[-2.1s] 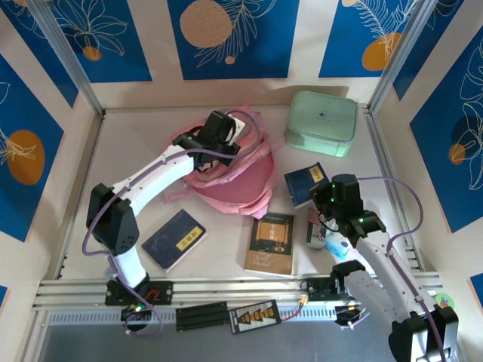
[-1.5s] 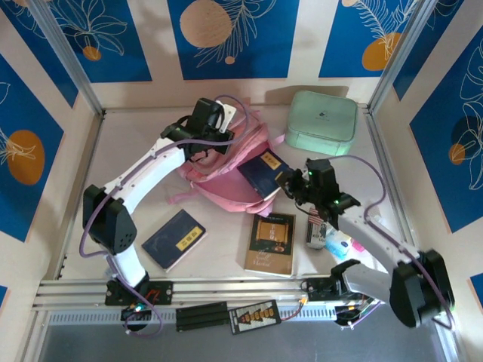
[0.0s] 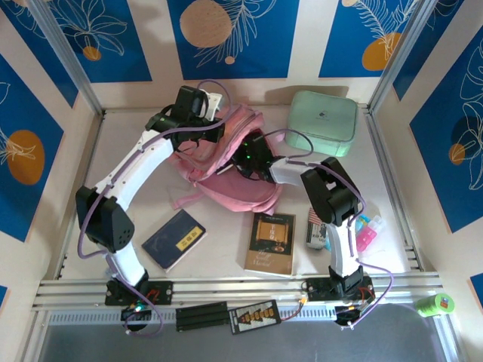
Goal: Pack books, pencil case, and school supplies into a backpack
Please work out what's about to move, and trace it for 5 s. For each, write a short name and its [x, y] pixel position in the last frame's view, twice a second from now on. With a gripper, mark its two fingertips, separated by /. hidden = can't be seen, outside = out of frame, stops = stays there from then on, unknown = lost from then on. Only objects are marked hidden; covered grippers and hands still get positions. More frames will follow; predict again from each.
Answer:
pink backpack: [223, 159] [213, 156] [202, 154] [199, 153] stops
brown and black book: [271, 244] [271, 244] [271, 244] [271, 244] [273, 233] [276, 219] [276, 213] [274, 215] stops
robot's left gripper: [220, 125]/[220, 126] [207, 134]/[207, 134] [184, 154]/[209, 155] [180, 160]/[205, 157] [185, 160]/[210, 158] [201, 162]/[223, 158] [240, 194]/[258, 190] [248, 208]/[263, 208] [249, 210]/[261, 212] [251, 213]/[263, 214] [252, 213]/[263, 212]
robot's right gripper: [233, 150]/[238, 158] [249, 145]/[259, 155] [264, 184]/[284, 191] [263, 214]/[283, 222] [271, 194]/[289, 204] [280, 178]/[298, 187] [294, 199]/[309, 205] [289, 212]/[301, 216] [296, 207]/[305, 213] [292, 212]/[299, 216] [291, 212]/[297, 216]

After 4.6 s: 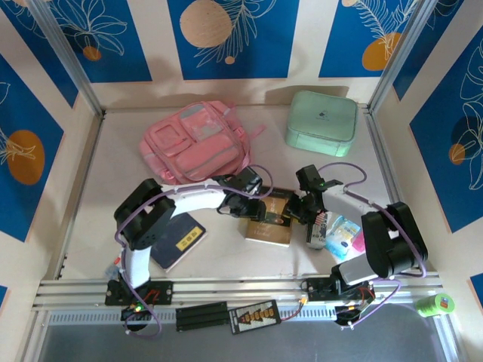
brown and black book: [271, 216] [271, 216] [272, 213] [272, 210] [269, 196] [253, 160] [237, 135] [227, 131] [223, 131] [222, 136] [232, 155]
robot's left gripper: [251, 213]/[263, 214] [252, 213]/[263, 212] [265, 206]/[272, 203] [264, 210]/[268, 208] [261, 200]/[263, 199] [243, 162]/[246, 161] [231, 139]/[233, 137] [223, 136]/[224, 134] [220, 136]/[221, 134] [216, 138]/[216, 136] [200, 162]/[211, 147]
robot's right gripper: [291, 212]/[297, 216] [291, 212]/[297, 216] [289, 210]/[294, 214] [288, 210]/[293, 213] [288, 197]/[298, 205] [279, 165]/[288, 180] [255, 158]/[259, 174] [249, 138]/[249, 155] [242, 135]/[239, 149] [244, 136]/[243, 141] [251, 153]/[252, 156]

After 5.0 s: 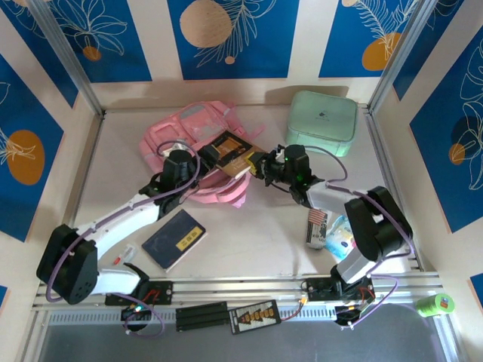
pink backpack: [198, 152] [198, 152] [198, 152] [199, 152] [200, 153] [203, 155] [214, 161] [214, 160] [214, 158] stops
brown and black book: [232, 155] [258, 153] [278, 149] [286, 154] [293, 159] [295, 165] [277, 170] [252, 172] hidden hidden hidden
robot's left gripper: [201, 162]/[211, 147] [194, 160]/[219, 160] [201, 159]/[222, 170] [207, 158]/[219, 169] [214, 163]/[216, 164] [210, 149]/[210, 149] [208, 136]/[208, 136] [209, 135]/[209, 135] [210, 133]/[210, 133] [211, 133]/[211, 133] [207, 128]/[207, 128]
robot's right gripper: [251, 153]/[251, 156] [274, 154]/[275, 157] [293, 151]/[294, 154] [304, 163]/[305, 166] [305, 163]/[306, 166] [315, 170]/[316, 173] [291, 173]/[293, 175] [262, 164]/[264, 167] [244, 161]/[246, 163] [230, 153]/[231, 156] [218, 145]/[219, 147]

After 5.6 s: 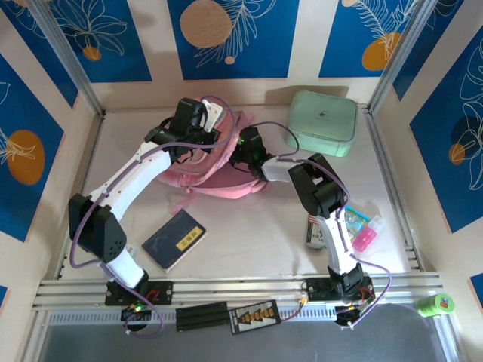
navy book with yellow label: [174, 240] [174, 240] [174, 240] [174, 240] [174, 240] [174, 240] [183, 237] [193, 234] [202, 232] [210, 233] [229, 231]
robot's left gripper: [212, 131]/[212, 131] [214, 131]/[214, 131] [218, 136]/[218, 136] [214, 132]/[232, 137] [166, 154]/[194, 153] [143, 159]/[171, 153] [139, 163]/[167, 156] [141, 163]/[168, 157] [141, 163]/[168, 157] [142, 164]/[169, 157] [160, 172]/[182, 165]
robot's right gripper: [214, 139]/[215, 141] [222, 143]/[227, 151] [253, 147]/[259, 156] [280, 152]/[291, 164] [247, 182]/[272, 186] [196, 217]/[222, 207] [202, 226]/[226, 213] [229, 212]/[253, 203] [208, 223]/[233, 212] [213, 227]/[236, 216] [250, 222]/[275, 215]

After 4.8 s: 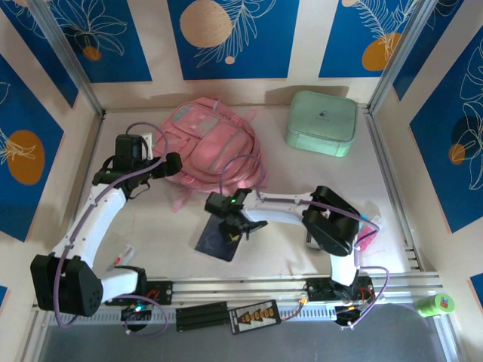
navy book with yellow label: [223, 234] [238, 227] [238, 227] [238, 227] [239, 227] [246, 228] [248, 224] [244, 215] [232, 173] [229, 142] [232, 135]
robot's left gripper: [148, 165]/[174, 158] [183, 192]/[202, 187] [208, 215]/[221, 214] [217, 222]/[224, 221] [221, 223]/[227, 222] [230, 222]/[235, 221] [238, 220]/[241, 219] [236, 214]/[236, 214] [215, 170]/[216, 170] [217, 145]/[217, 145] [225, 134]/[225, 134]
robot's right gripper: [236, 228]/[259, 217] [255, 219]/[274, 219] [256, 220]/[264, 221] [256, 220]/[263, 221] [256, 220]/[262, 221] [265, 221]/[270, 222] [266, 221]/[270, 221] [264, 214]/[275, 217] [261, 173]/[276, 184] [255, 159]/[259, 175] [253, 140]/[250, 157]

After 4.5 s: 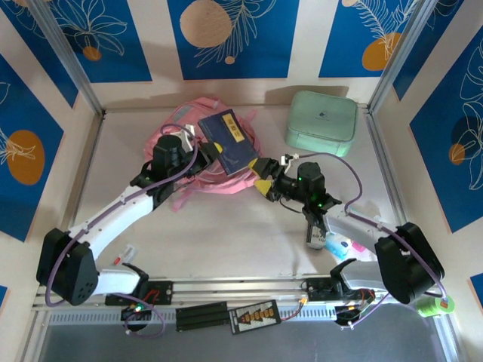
pink backpack: [206, 146] [206, 146] [206, 146] [206, 146] [206, 146] [206, 146] [206, 146] [206, 146] [216, 157] [221, 162] [223, 164]
navy book with yellow label: [229, 142] [232, 135] [235, 131] [239, 142] [274, 147] [284, 156] [290, 166] [296, 177] [295, 177] [266, 171] [248, 158]
robot's left gripper: [217, 145]/[217, 145] [224, 134]/[225, 134] [223, 136]/[223, 136] [213, 154]/[219, 144] [200, 169]/[223, 163] [220, 146]/[245, 153] [230, 150]/[240, 155] [233, 151]/[234, 152] [223, 137]/[223, 137] stops
robot's right gripper: [255, 159]/[259, 176] [253, 140]/[250, 158] [250, 136]/[247, 144] [252, 148]/[252, 149] [290, 153]/[290, 154] [309, 174]/[309, 176] [310, 179]/[310, 180] [310, 184]/[310, 185] [309, 184]/[310, 185] [283, 176]/[284, 177] [255, 158]/[256, 159]

